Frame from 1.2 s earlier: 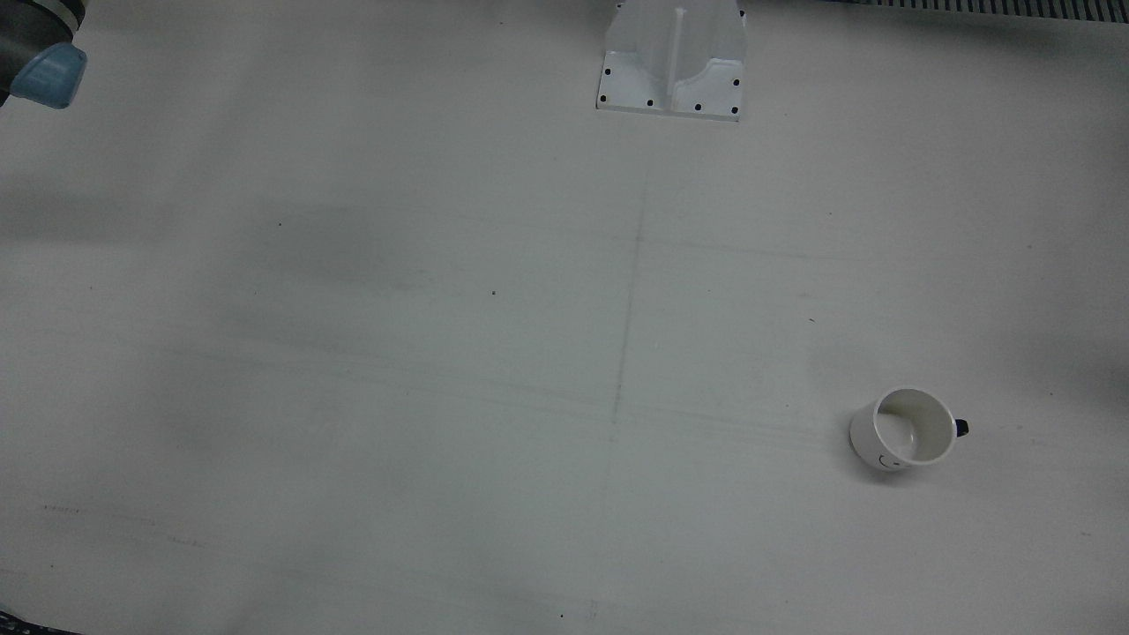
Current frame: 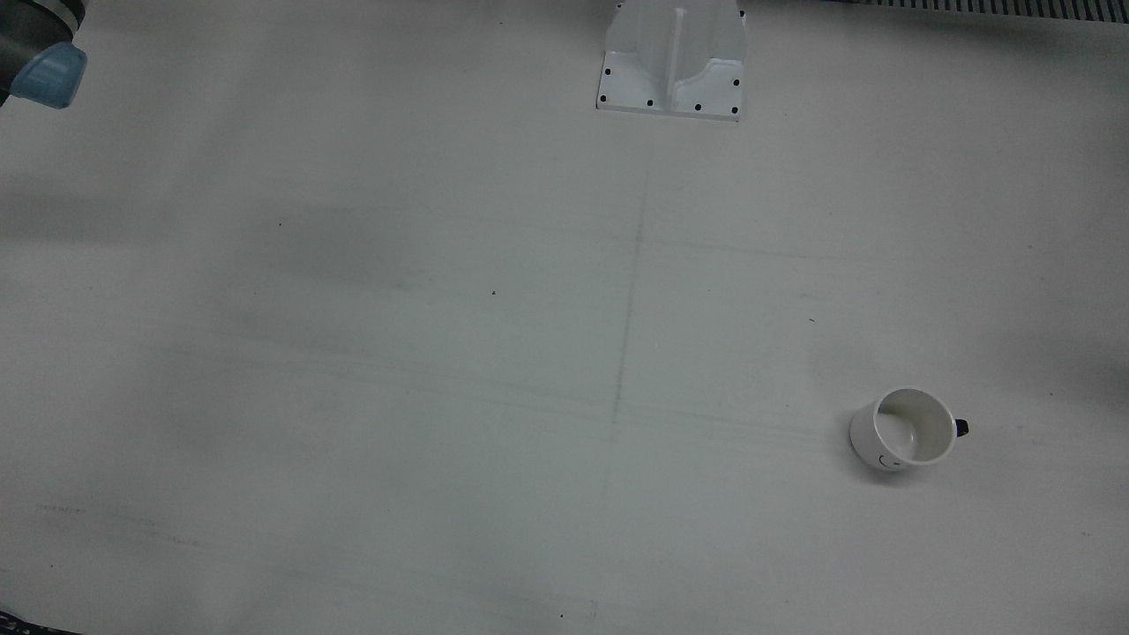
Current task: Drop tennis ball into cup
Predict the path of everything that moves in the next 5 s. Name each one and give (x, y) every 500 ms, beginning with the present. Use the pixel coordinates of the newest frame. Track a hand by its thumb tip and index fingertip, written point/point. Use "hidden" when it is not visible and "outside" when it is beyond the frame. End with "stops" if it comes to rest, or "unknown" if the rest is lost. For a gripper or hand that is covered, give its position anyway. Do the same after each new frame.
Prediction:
yellow tennis ball: hidden hidden hidden hidden hidden (1080, 377) (1036, 380) (998, 386) (975, 396) (951, 406) (961, 413)
robot hand: outside outside outside outside outside (1006, 347)/(1006, 370) (967, 351)/(963, 378) (934, 357)/(926, 386) (915, 366)/(904, 397) (896, 374)/(882, 407) (905, 383)/(890, 417)

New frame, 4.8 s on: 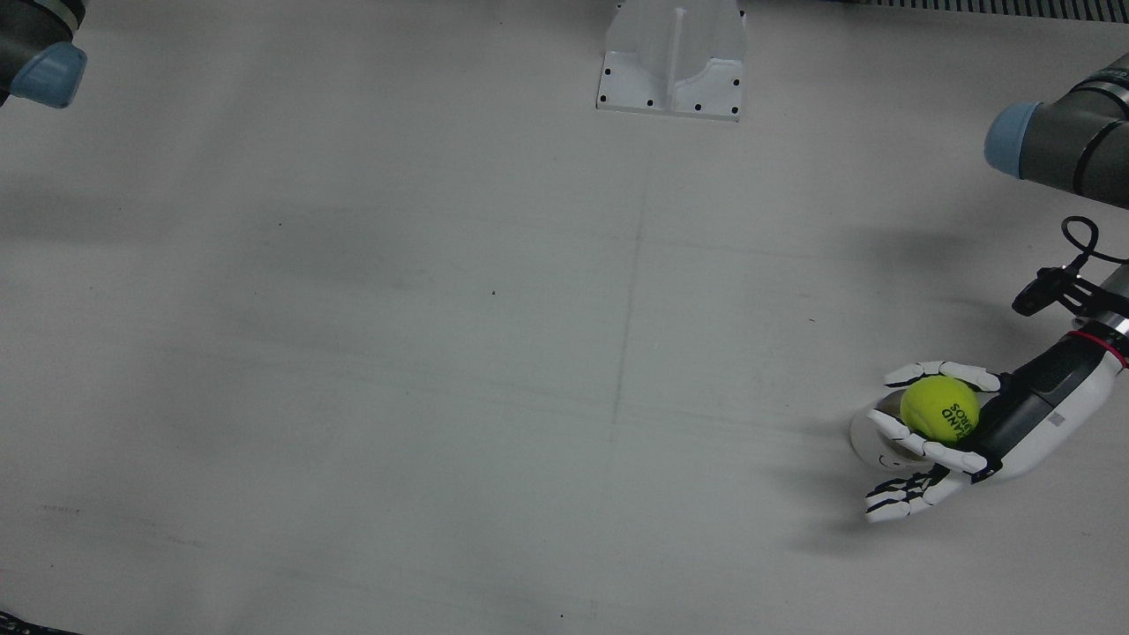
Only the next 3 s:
yellow tennis ball: (939, 411) (986, 416) (980, 415) (969, 416) (917, 429) (902, 433) (903, 435)
robot hand: (886, 379)/(870, 413) (926, 386)/(914, 422) (921, 385)/(908, 421) (917, 384)/(903, 425) (919, 378)/(902, 463) outside outside

